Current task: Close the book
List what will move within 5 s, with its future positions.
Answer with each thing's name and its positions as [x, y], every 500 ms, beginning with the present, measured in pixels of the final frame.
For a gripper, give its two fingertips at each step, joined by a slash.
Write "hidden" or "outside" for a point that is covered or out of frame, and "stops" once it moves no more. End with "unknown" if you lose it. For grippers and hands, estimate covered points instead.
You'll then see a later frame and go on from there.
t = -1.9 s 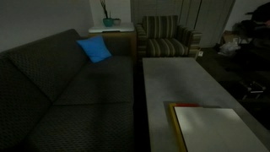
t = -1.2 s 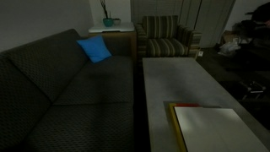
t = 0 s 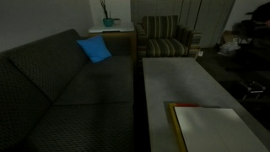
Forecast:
gripper: outside outside outside outside outside outside [268, 80]/[254, 72] [239, 100]/[226, 93] [227, 90]/[207, 88] [218, 101]/[197, 100] [214, 102]/[193, 102]

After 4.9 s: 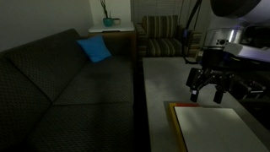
gripper: [216, 102]/[194, 101] [205, 113]/[186, 111] [199, 120]/[181, 118] [198, 126]/[179, 124] [199, 143]/[179, 141] outside outside outside outside outside outside

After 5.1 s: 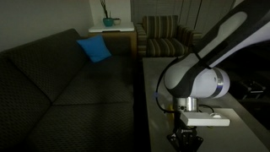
black book with yellow spine: [220, 133] [220, 133] [220, 133] [220, 133] [220, 133] [221, 132] [223, 131] [229, 129] [236, 126] [241, 125] [244, 125]
gripper: outside outside outside outside outside outside outside [195, 142]/[195, 142] [202, 130]/[202, 130] [204, 123]/[204, 123] [212, 125]/[212, 125]

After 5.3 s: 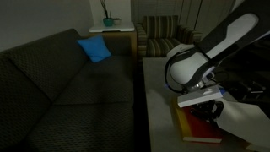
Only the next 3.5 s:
black book with yellow spine: [246, 125] [249, 126] [252, 127] stops
gripper: [214, 126]/[214, 126] [220, 118]/[220, 118] [230, 114]/[229, 114] [248, 118]/[248, 118] [266, 119]/[266, 119] outside [247, 108]/[247, 108] [243, 88]/[242, 88]

